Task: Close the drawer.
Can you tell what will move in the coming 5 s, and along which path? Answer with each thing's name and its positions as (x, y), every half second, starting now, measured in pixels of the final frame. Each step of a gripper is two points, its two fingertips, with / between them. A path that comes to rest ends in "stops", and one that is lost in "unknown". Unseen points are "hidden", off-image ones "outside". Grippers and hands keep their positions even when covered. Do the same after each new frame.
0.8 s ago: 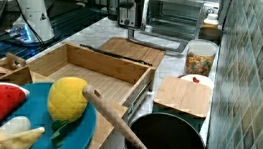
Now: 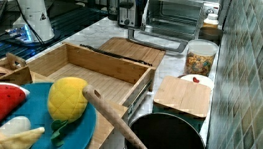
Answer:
wooden drawer with black handle: (94, 77) (94, 77) (94, 77) (92, 79) (90, 81) (84, 85) (67, 99) (54, 111) stops
black robot gripper: outside outside (133, 47)/(135, 47) (126, 56)/(128, 56) (118, 59)/(120, 60) (109, 64)/(111, 65) (95, 77)/(97, 78) (83, 88)/(86, 88) stops

